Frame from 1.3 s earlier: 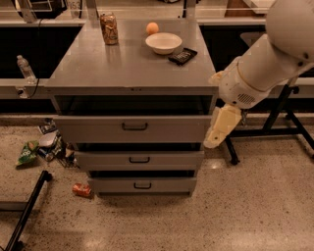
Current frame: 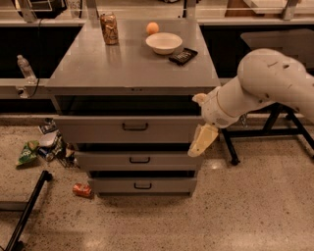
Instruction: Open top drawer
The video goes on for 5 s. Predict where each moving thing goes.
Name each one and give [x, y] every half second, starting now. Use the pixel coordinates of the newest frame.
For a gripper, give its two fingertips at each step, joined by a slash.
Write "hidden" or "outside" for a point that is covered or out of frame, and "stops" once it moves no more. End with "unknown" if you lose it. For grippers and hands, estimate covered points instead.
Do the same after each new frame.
grey drawer with black handle: [135, 118] [135, 118] [135, 118] [135, 118] [135, 118] [135, 118] [135, 122] [134, 126] stops
robot gripper: [193, 99]/[191, 154] [186, 103]/[187, 155] [182, 104]/[185, 152] [180, 105]/[184, 150] [177, 109]/[180, 145] [175, 114]/[177, 137] [176, 122]/[177, 137] [176, 129]/[178, 139] [176, 130]/[178, 140] [175, 128]/[180, 157] [176, 131]/[179, 163]

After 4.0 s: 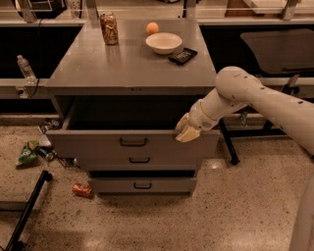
grey drawer with black handle: [134, 126] [134, 126] [134, 127] [133, 130] [132, 135] [132, 139] [132, 137] stops
robot gripper: [176, 130]/[178, 140] [175, 128]/[180, 157] [176, 131]/[179, 163] [177, 136]/[178, 164] [178, 145]/[178, 165] [178, 153]/[179, 163] [183, 128]/[183, 150] [191, 93]/[189, 135] [187, 92]/[186, 122] [179, 107]/[179, 117] [171, 122]/[173, 125]

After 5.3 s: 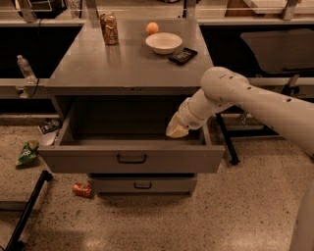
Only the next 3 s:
grey drawer with black handle: [132, 135] [132, 136] [132, 140] [131, 142] [130, 146] stops
robot gripper: [167, 132]/[168, 135] [166, 141]/[168, 144] [168, 147]/[170, 150] [168, 155]/[170, 158] [169, 157]/[172, 161] [176, 143]/[178, 146] [189, 122]/[191, 126]

